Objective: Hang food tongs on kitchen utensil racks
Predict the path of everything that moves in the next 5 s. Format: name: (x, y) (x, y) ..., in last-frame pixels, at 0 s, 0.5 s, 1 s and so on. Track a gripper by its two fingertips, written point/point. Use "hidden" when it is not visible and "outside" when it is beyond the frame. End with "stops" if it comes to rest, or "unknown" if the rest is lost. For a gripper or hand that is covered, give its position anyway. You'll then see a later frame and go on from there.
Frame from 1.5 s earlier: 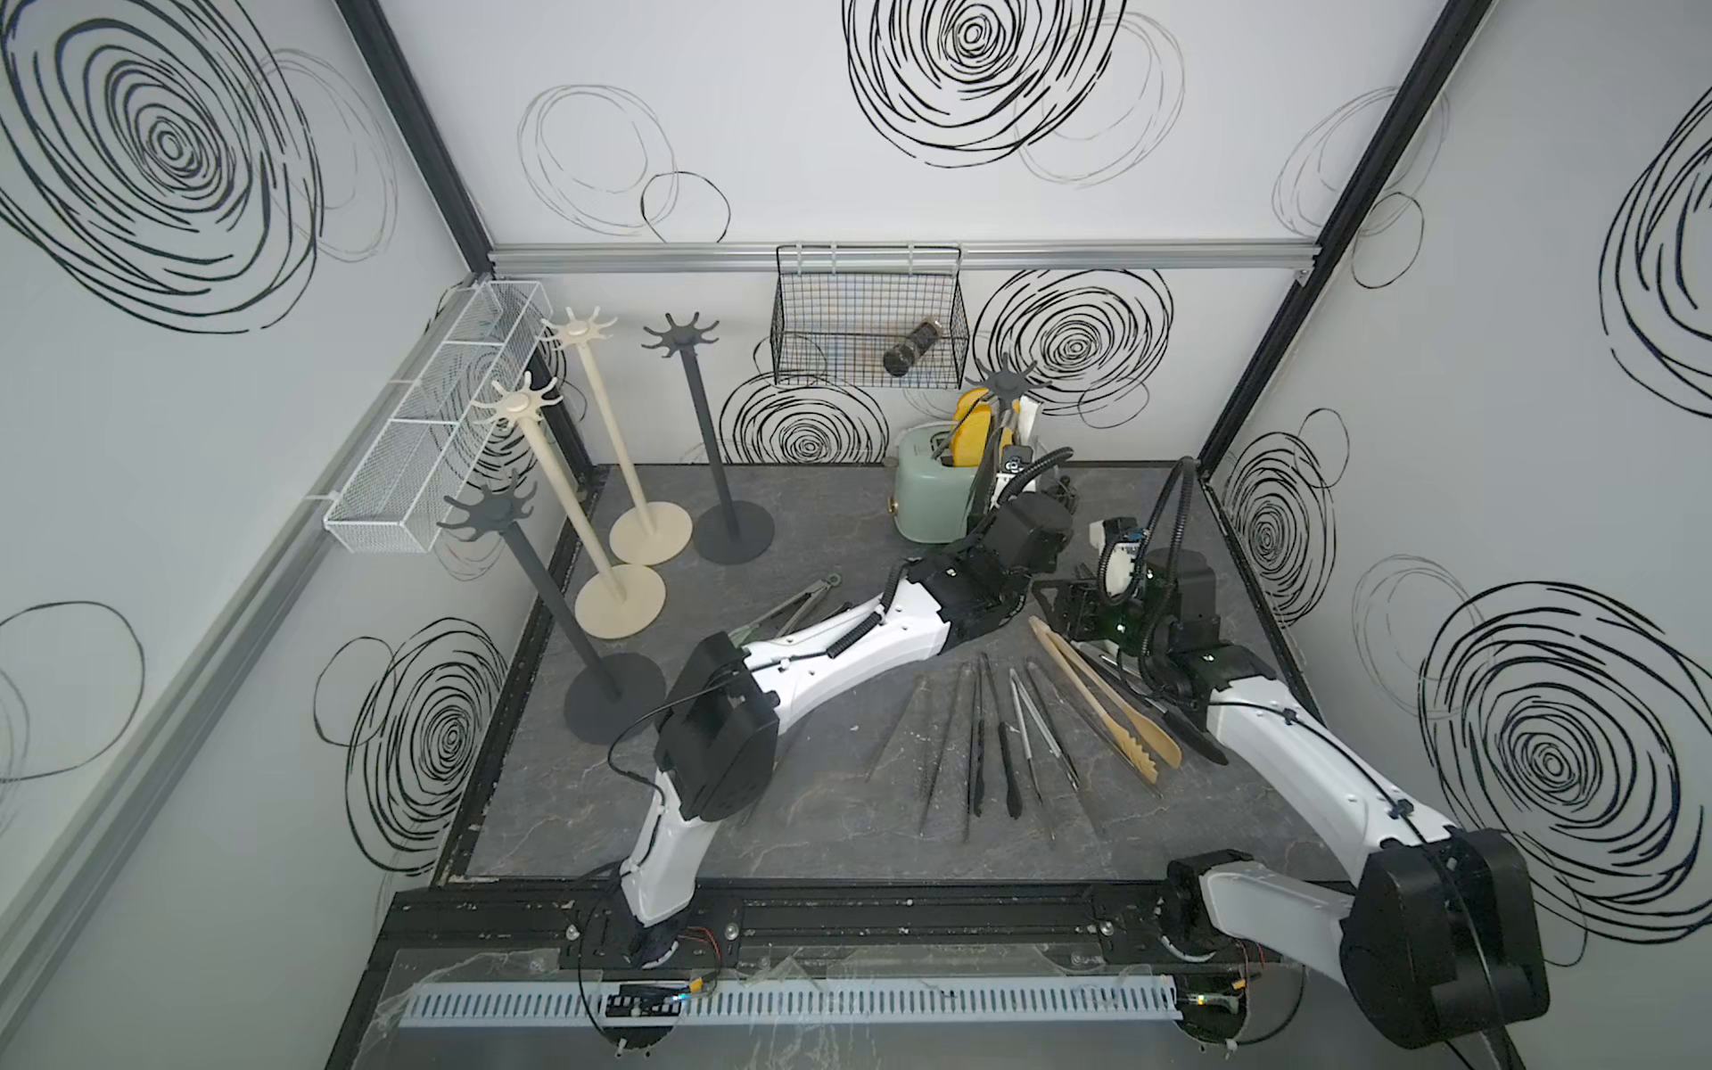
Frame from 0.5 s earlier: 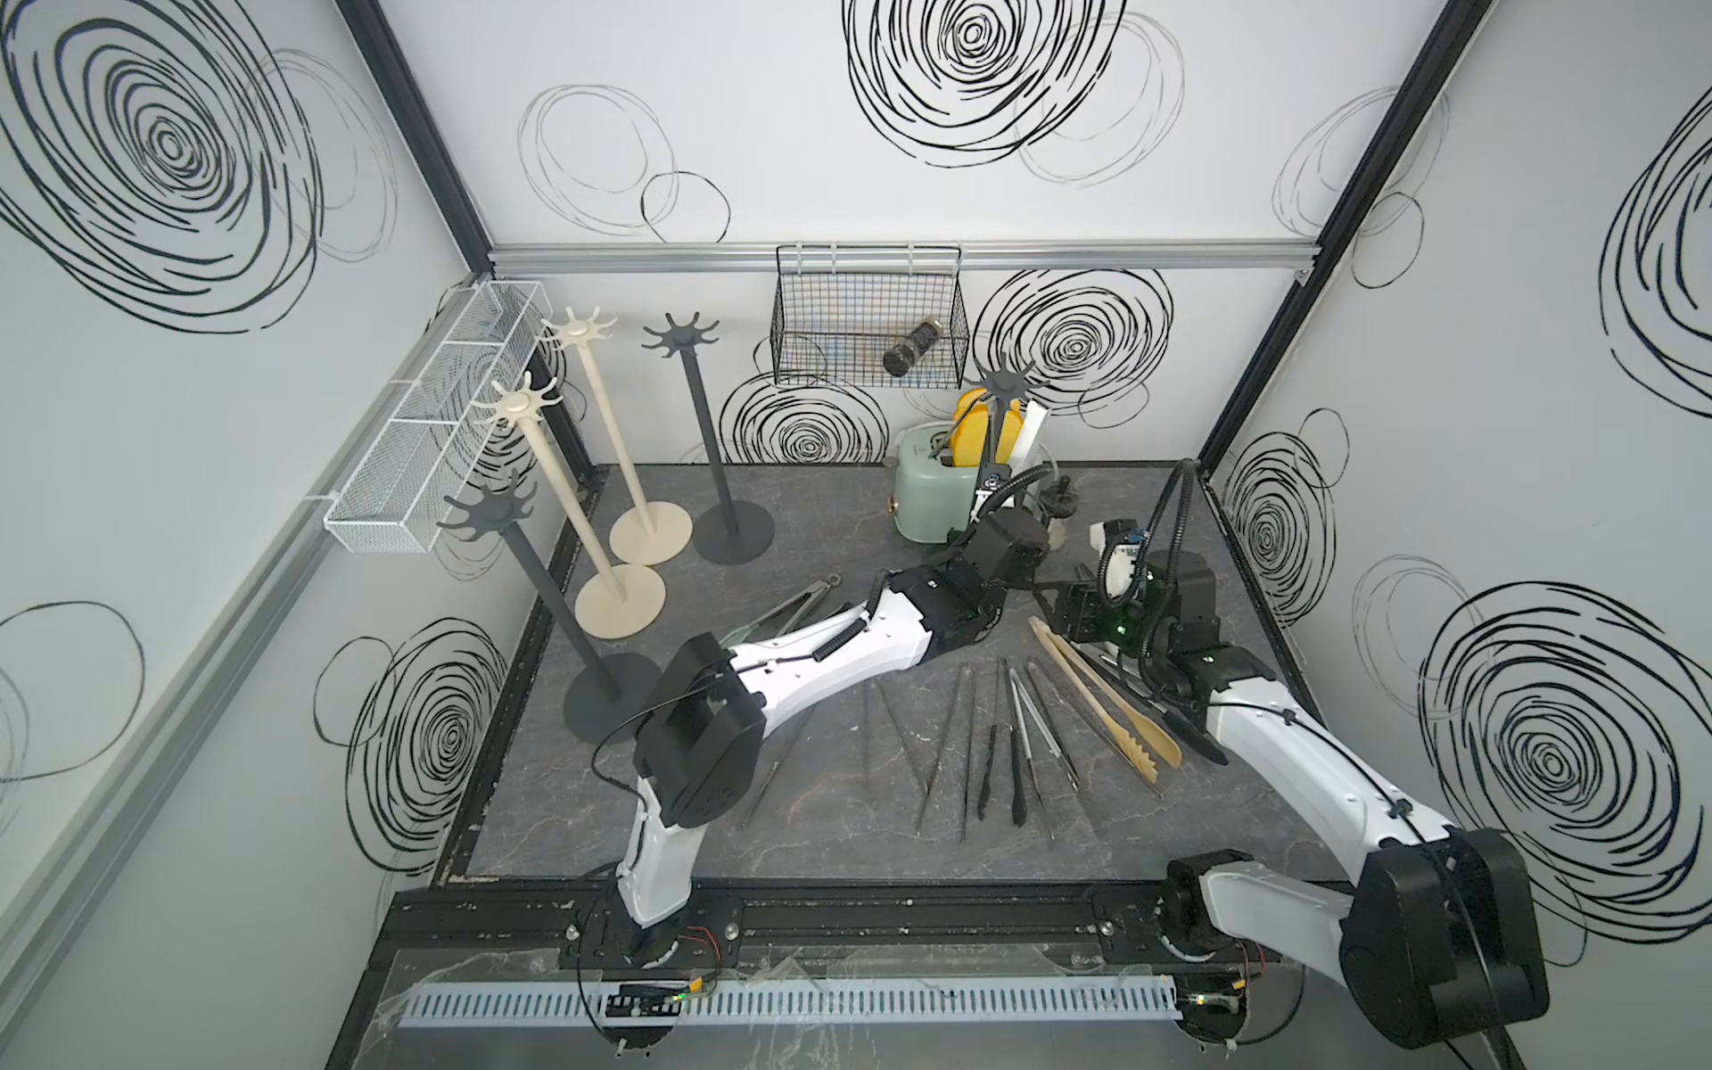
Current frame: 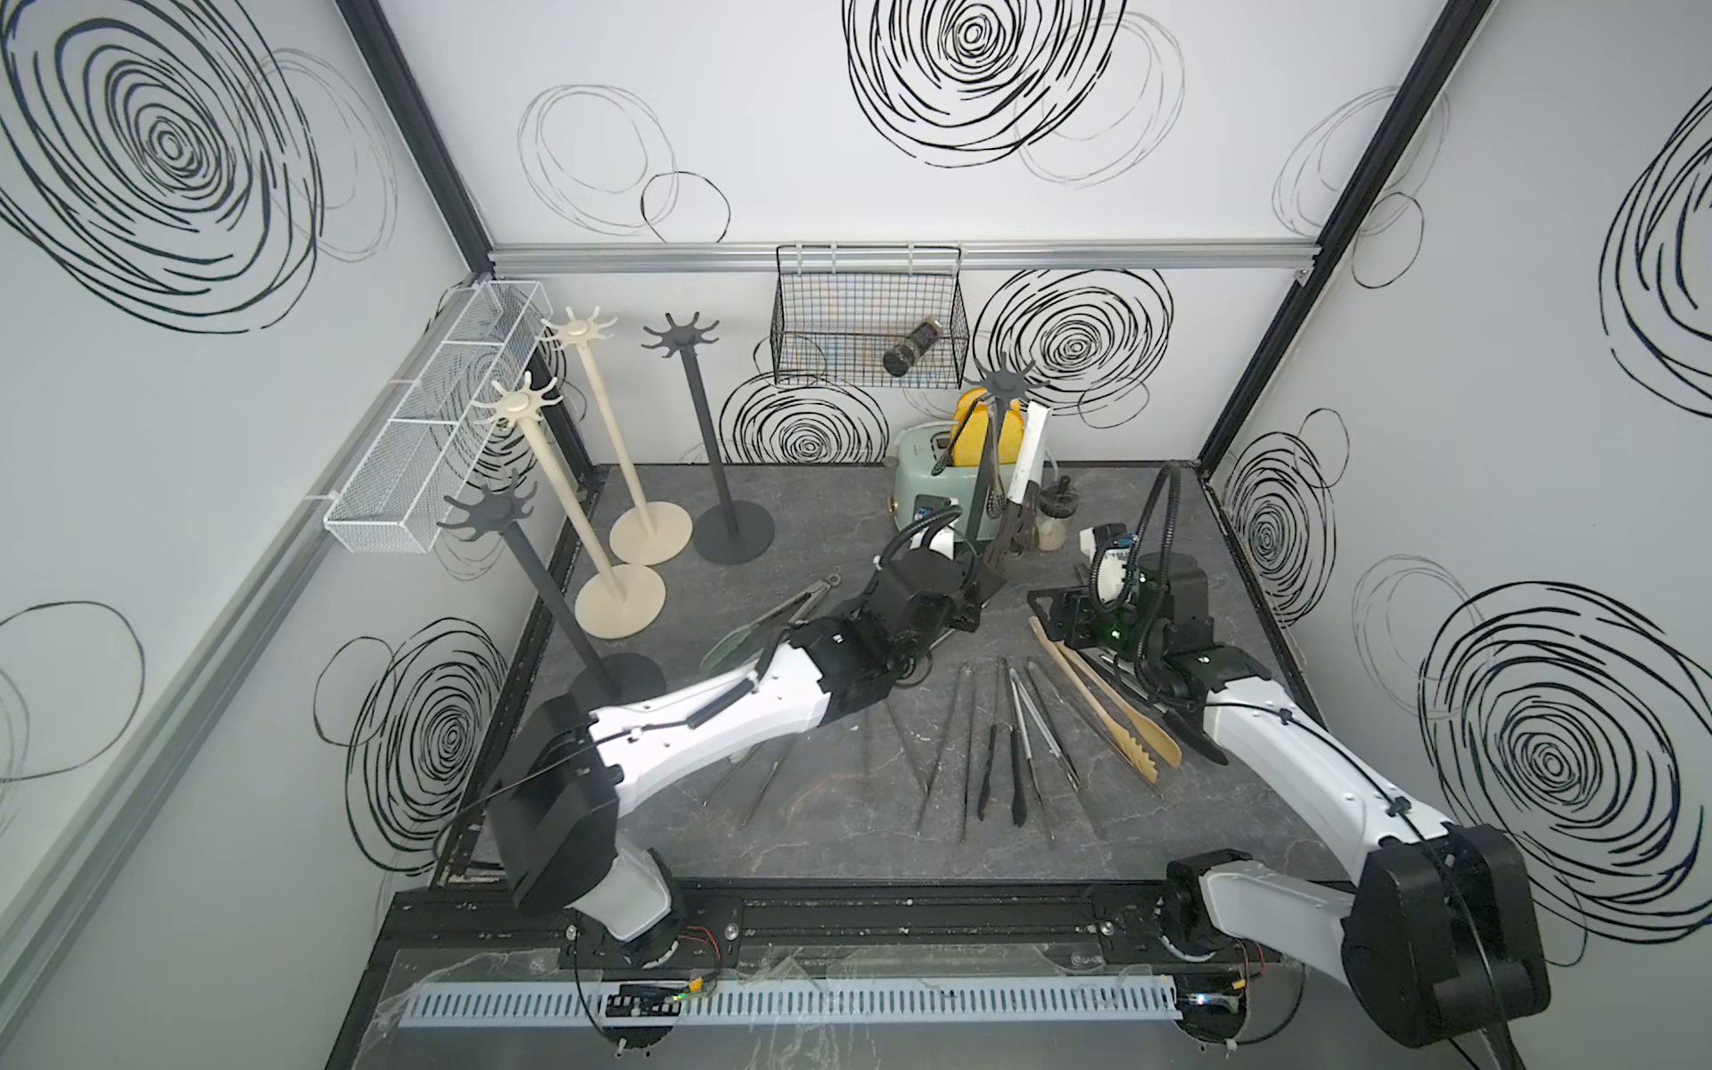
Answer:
steel tongs with slotted tips: (928, 629) (928, 629) (928, 629) (928, 629) (928, 629) (926, 630) (923, 631) (920, 631) (918, 631) (912, 618) (893, 591)
left gripper: (950, 580)/(976, 594) (881, 610)/(909, 620) (815, 637)/(845, 645) (808, 638)/(837, 646) (800, 641)/(829, 649) (795, 642)/(825, 650) (792, 642)/(822, 650) (792, 642)/(821, 650) (792, 642)/(821, 650) (783, 641)/(814, 649) (767, 639)/(799, 647)
right gripper: (1027, 594)/(1038, 623) (977, 580)/(989, 607) (930, 572)/(943, 596) (910, 610)/(932, 634) (902, 624)/(930, 643) (902, 633)/(928, 646) (902, 639)/(924, 647) (901, 639)/(917, 647) (899, 639)/(915, 647) (896, 625)/(911, 634) (888, 597)/(898, 607)

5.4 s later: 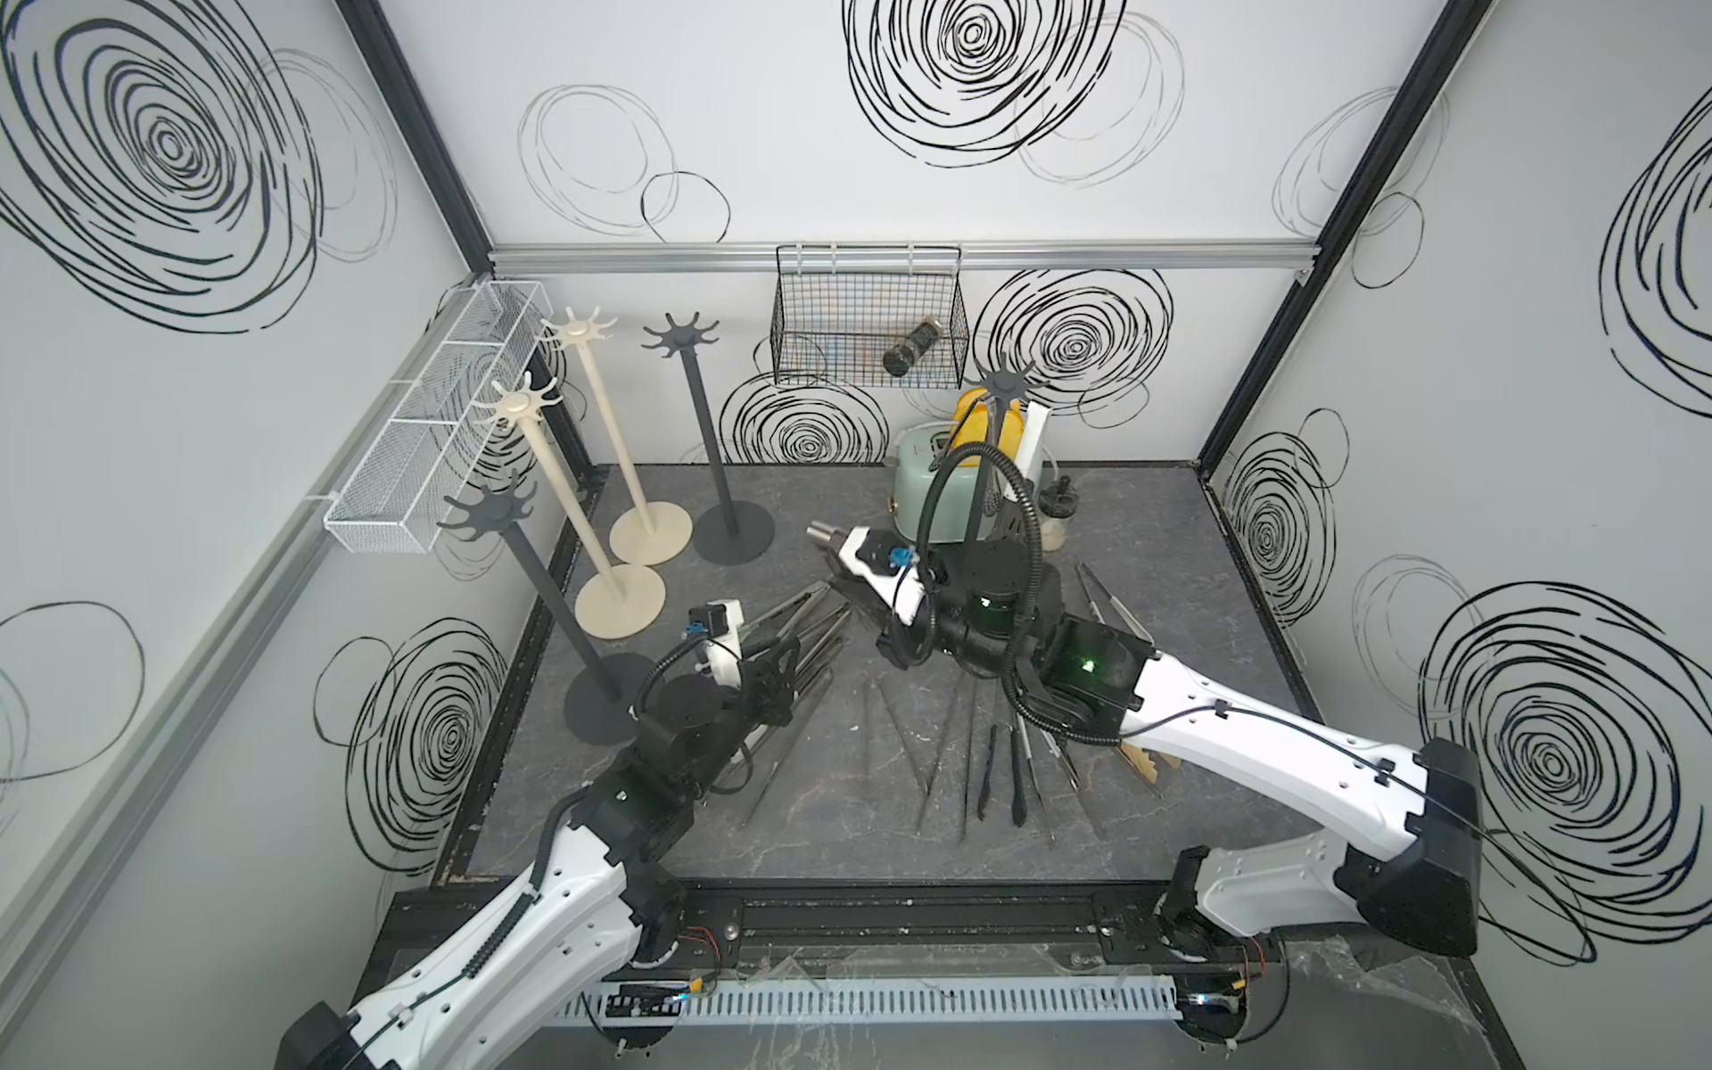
steel tongs with slotted tips: (861, 562) (971, 504) (997, 488) (994, 485) (988, 482) (985, 477) (984, 471) stops
left gripper: (765, 639)/(797, 647) (774, 644)/(806, 652) (782, 645)/(814, 653) (788, 647)/(818, 655) stops
right gripper: (864, 567)/(875, 578) (971, 498)/(980, 511) (992, 486)/(1000, 500) (984, 489)/(992, 502) (980, 487)/(988, 501) (977, 485)/(985, 498) (976, 479)/(984, 492) (976, 476)/(984, 490) (984, 473)/(992, 487) stops

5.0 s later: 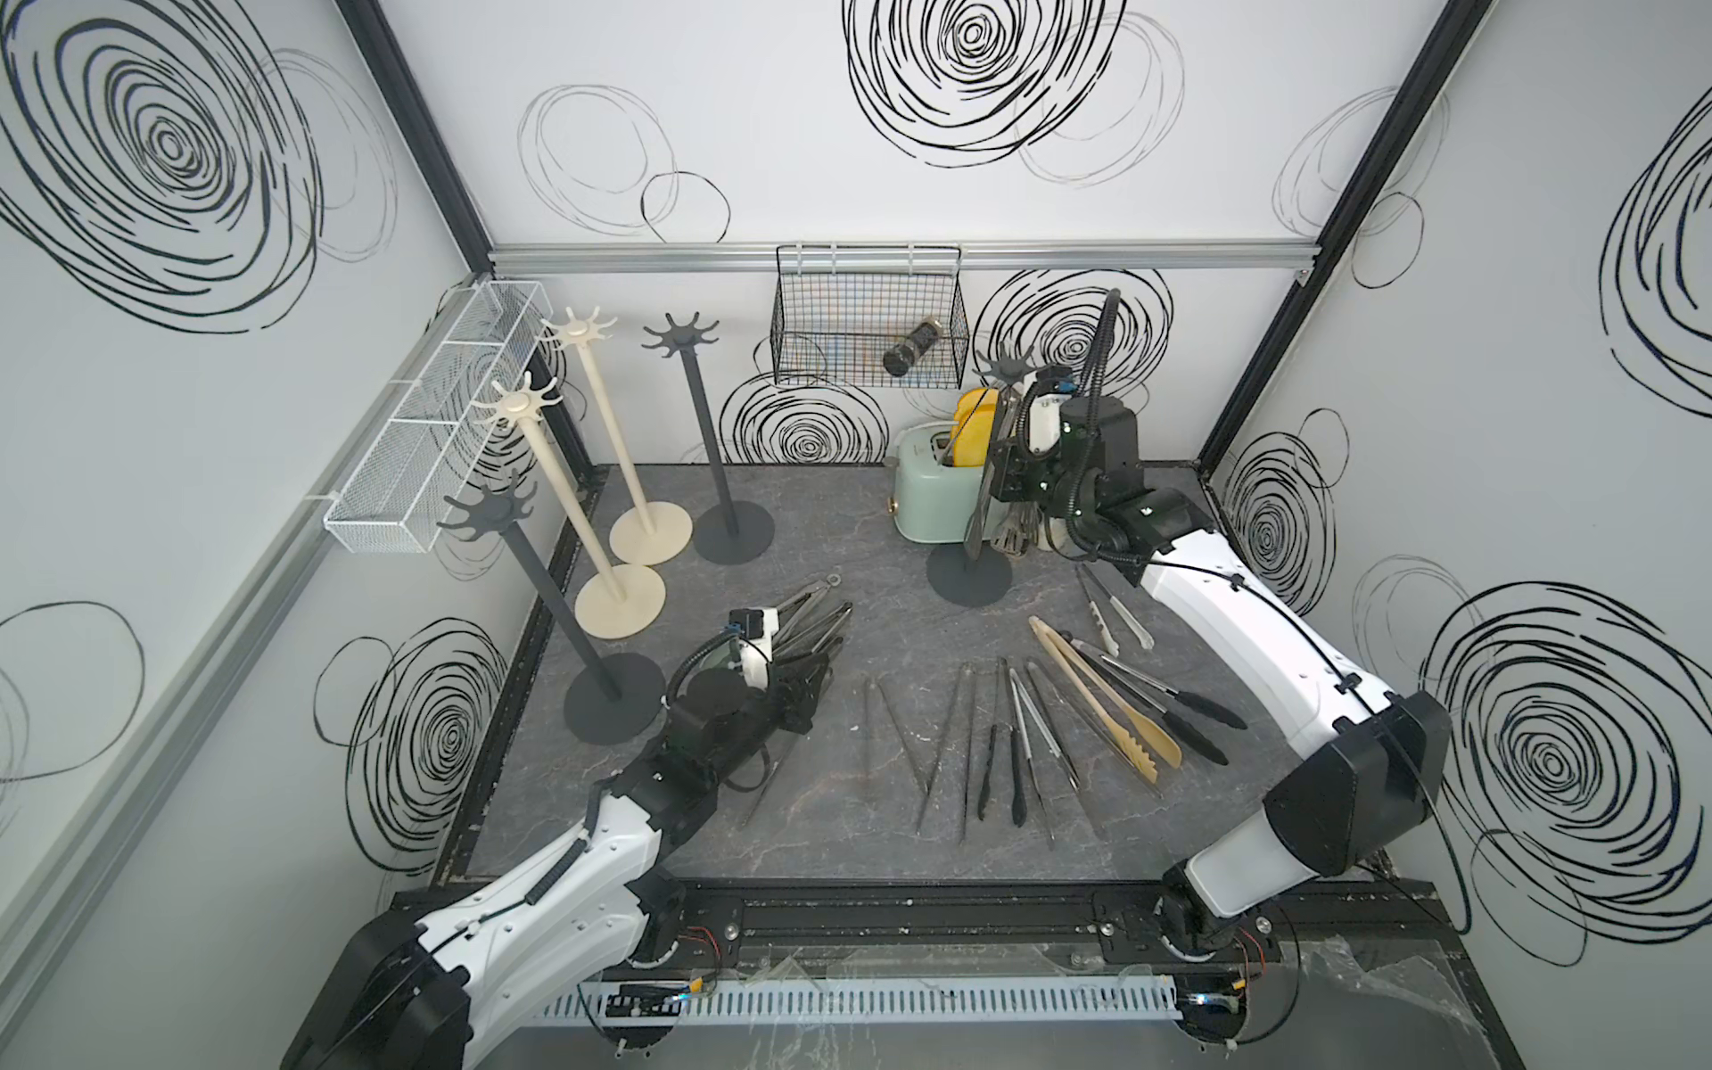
left gripper: (800, 650)/(829, 658) (800, 650)/(829, 658) (800, 650)/(829, 658) (800, 650)/(829, 658) (800, 650)/(829, 658) (796, 646)/(825, 654) (765, 575)/(797, 578) (741, 449)/(770, 452) (703, 417)/(738, 417) (699, 411)/(720, 411) (703, 407)/(724, 407)
right gripper: (992, 471)/(1000, 484) (995, 471)/(1003, 484) (995, 473)/(1008, 493) (980, 471)/(1001, 497) (981, 477)/(1000, 506) (1020, 490)/(1035, 519) (1078, 543)/(1091, 580) (1054, 570)/(1075, 613) stops

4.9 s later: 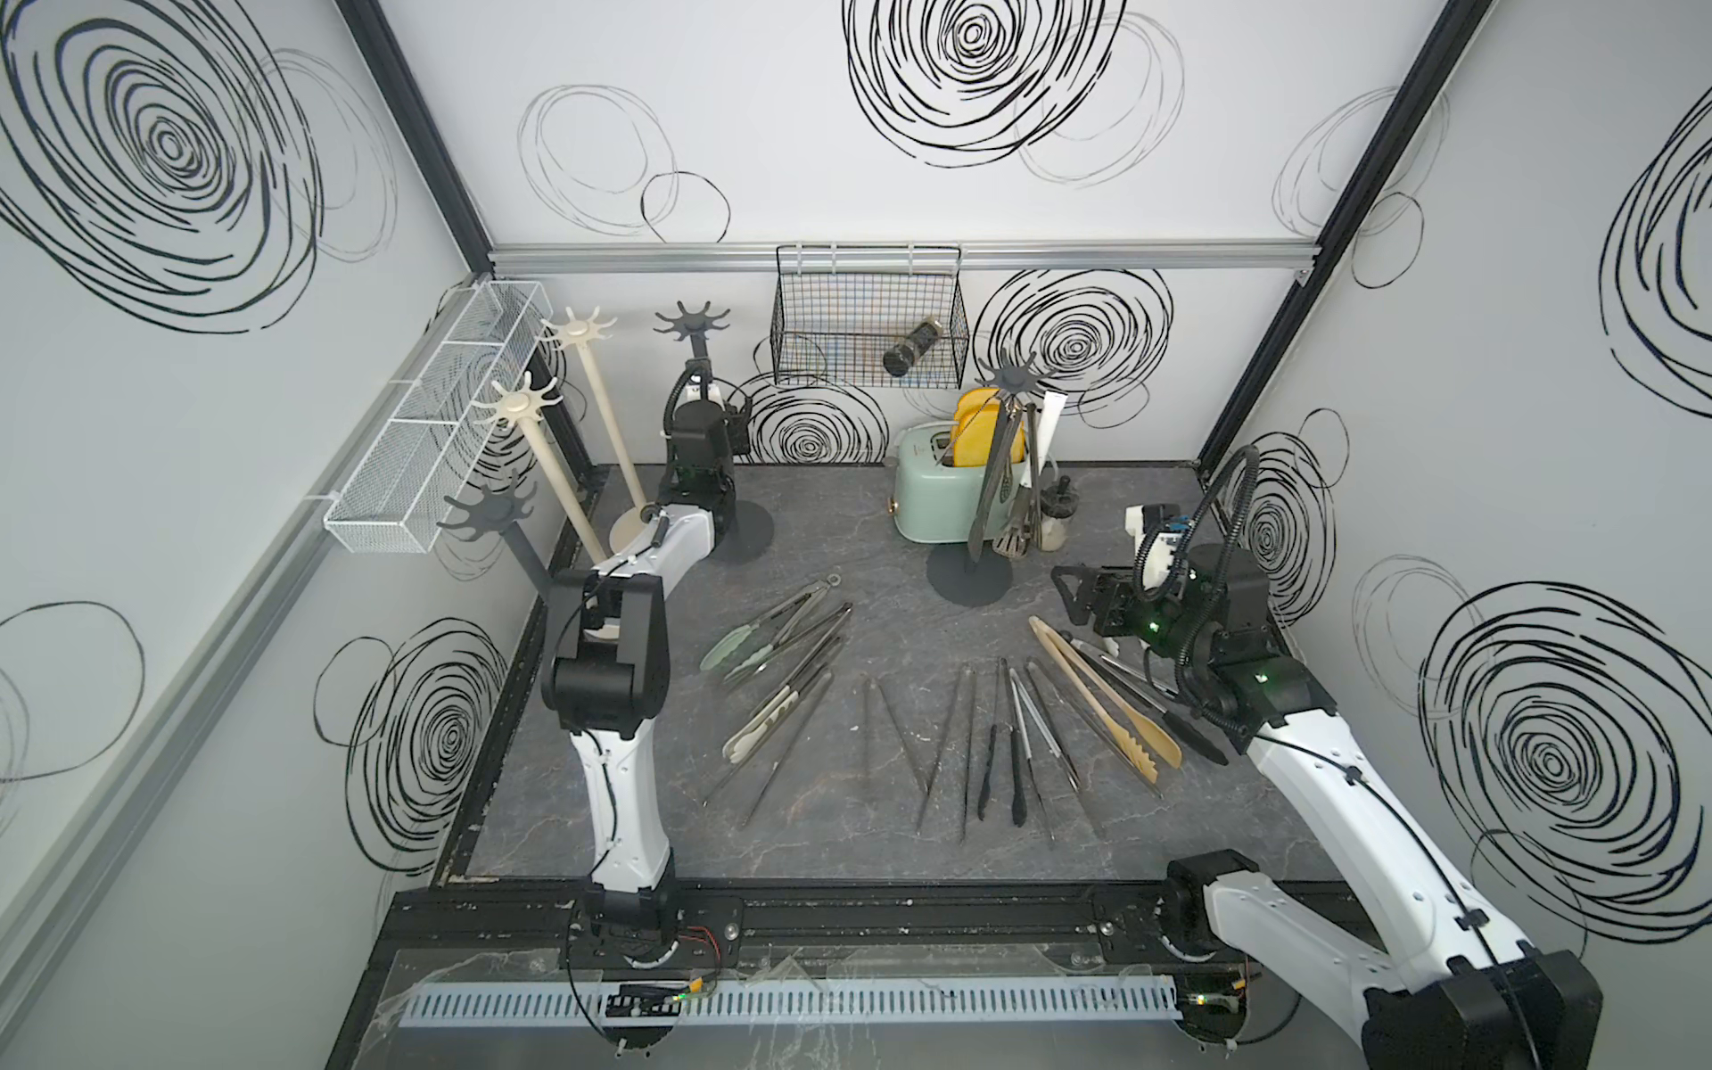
dark grey utensil rack: (720, 449) (728, 451) (746, 447) (848, 487) (888, 508) stops
left gripper: (701, 407)/(722, 407) (711, 407)/(732, 407) (730, 407)/(752, 407) (835, 449)/(856, 455) (880, 471)/(902, 476) (880, 470)/(902, 475) (880, 469)/(902, 474) (878, 468)/(899, 473) (880, 471)/(902, 476) (883, 473)/(907, 479) (880, 473)/(920, 481)
right gripper: (1051, 570)/(1073, 613) (1060, 575)/(1079, 618) (1073, 580)/(1089, 623) stops

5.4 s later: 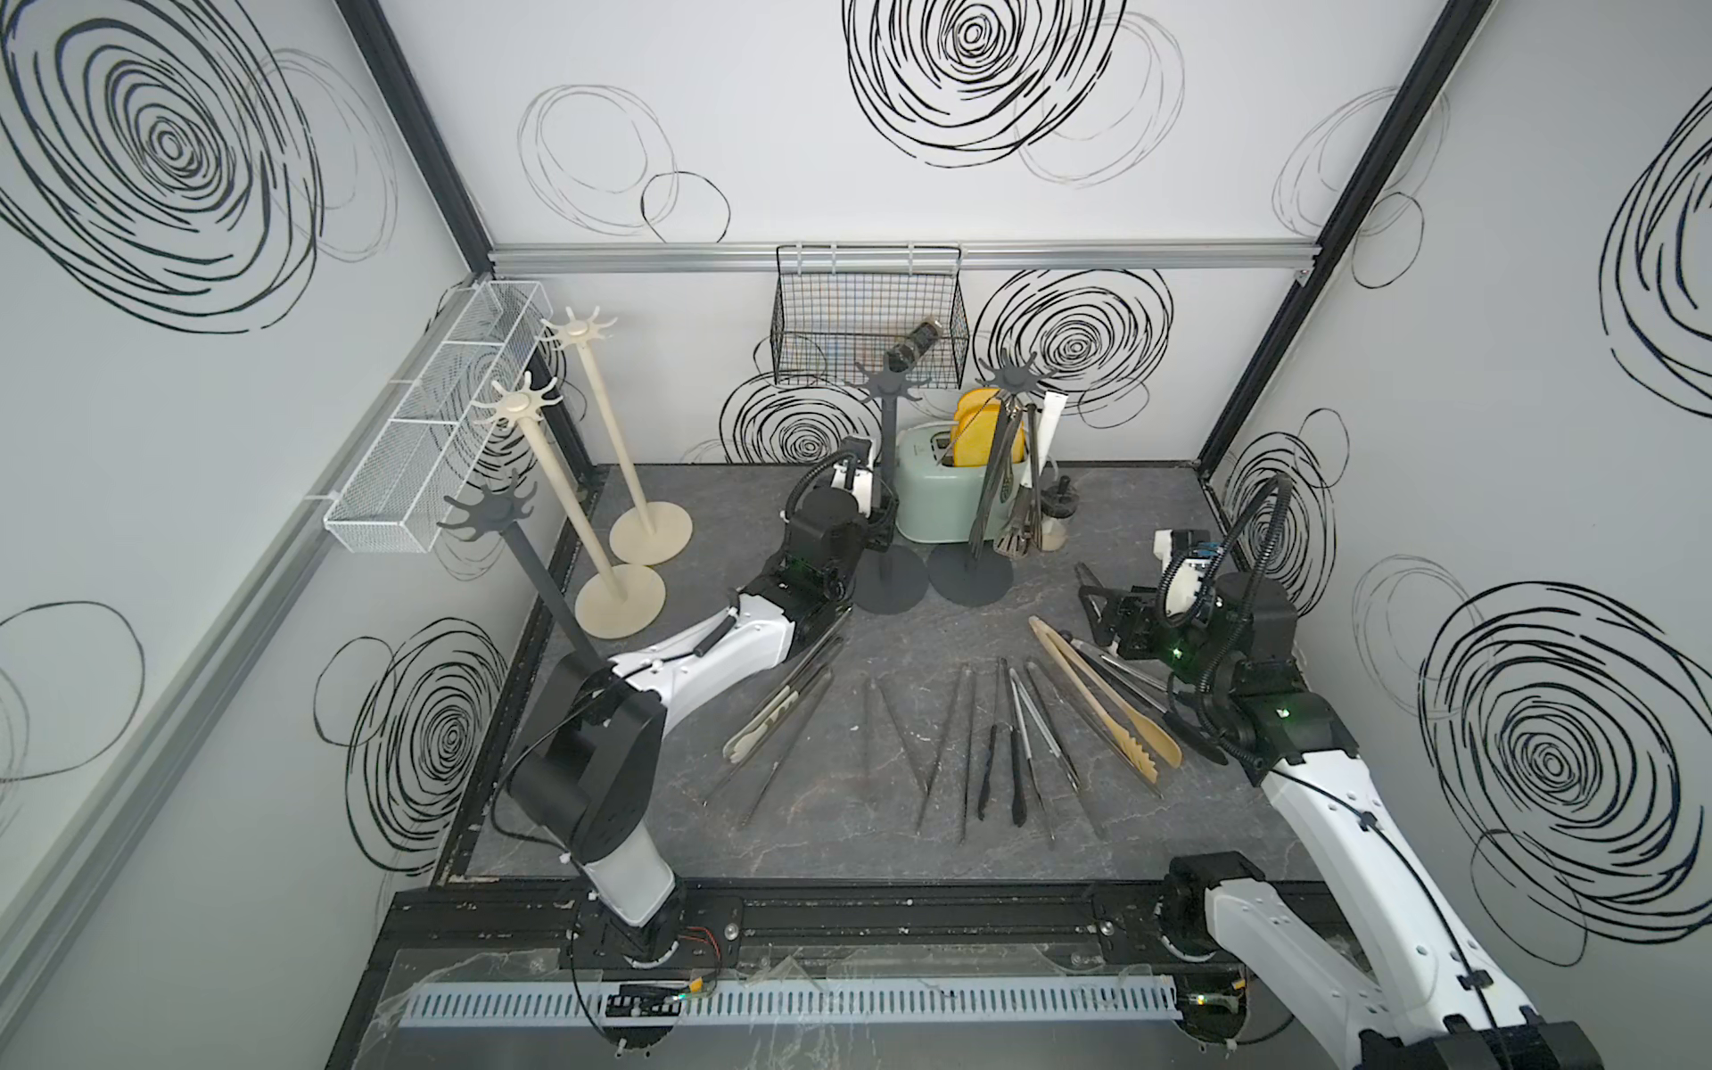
green-tipped tongs: (765, 626) (765, 626) (765, 626) (766, 629) (767, 631) (768, 634) (762, 578) (775, 517) (785, 502) (791, 511) (833, 519)
long thin tweezer tongs: (770, 749) (770, 749) (770, 749) (778, 753) (786, 758) (795, 762) (808, 770) stops
left gripper: (859, 490)/(896, 498) (768, 516)/(800, 522) (762, 594)/(792, 602) (769, 602)/(796, 611) (777, 610)/(801, 620) (784, 618)/(805, 629) (771, 561)/(785, 569) (776, 501)/(791, 507) (785, 486)/(801, 491) (790, 495)/(806, 500) (830, 515)/(846, 522)
right gripper: (1078, 588)/(1094, 631) (1051, 599)/(1070, 639) (1041, 605)/(1059, 645) (1041, 605)/(1059, 645) (1041, 605)/(1059, 645) (1041, 605)/(1059, 645) (1041, 603)/(1059, 643) stops

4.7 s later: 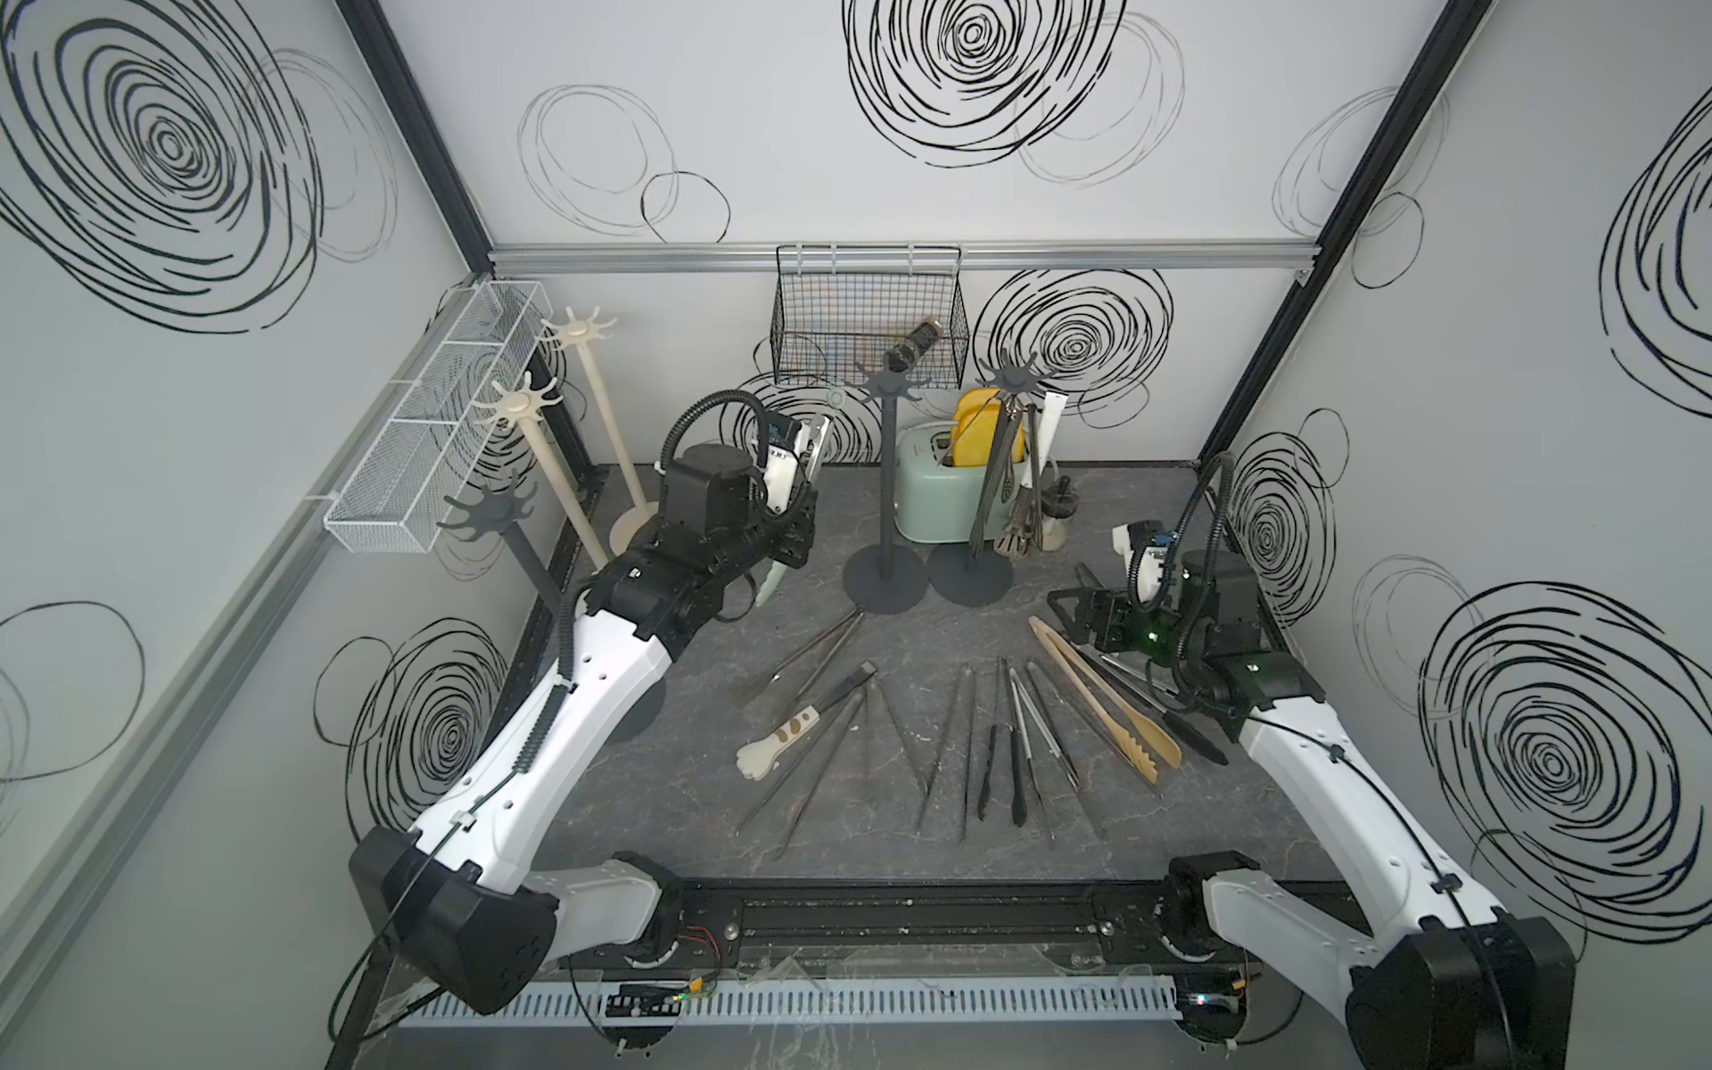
green-tipped tongs: (795, 516) (859, 522) (872, 503) (875, 499) (876, 497) (878, 494) stops
small white-tipped tongs: (1113, 610) (1113, 610) (1113, 610) (1113, 610) (1113, 610) (1113, 610) (1113, 610) (1113, 610) (1113, 610) (1129, 605) (1169, 594)
left gripper: (792, 500)/(808, 506) (856, 524)/(872, 532) (875, 514)/(891, 522) (877, 510)/(899, 518) (877, 507)/(903, 515) (876, 509)/(906, 517) (861, 533)/(896, 541) (830, 583)/(862, 591) (832, 597)/(864, 605) (835, 605)/(867, 613) (843, 610)/(875, 618)
right gripper: (1046, 594)/(1065, 631) (1046, 594)/(1065, 631) (1046, 594)/(1065, 631) (1045, 594)/(1064, 631) (1044, 594)/(1063, 631) (1048, 594)/(1066, 631) (1069, 597)/(1088, 629) (1090, 603)/(1109, 620) (1094, 621)/(1118, 618) (1113, 610)/(1131, 610) (1156, 597)/(1172, 597)

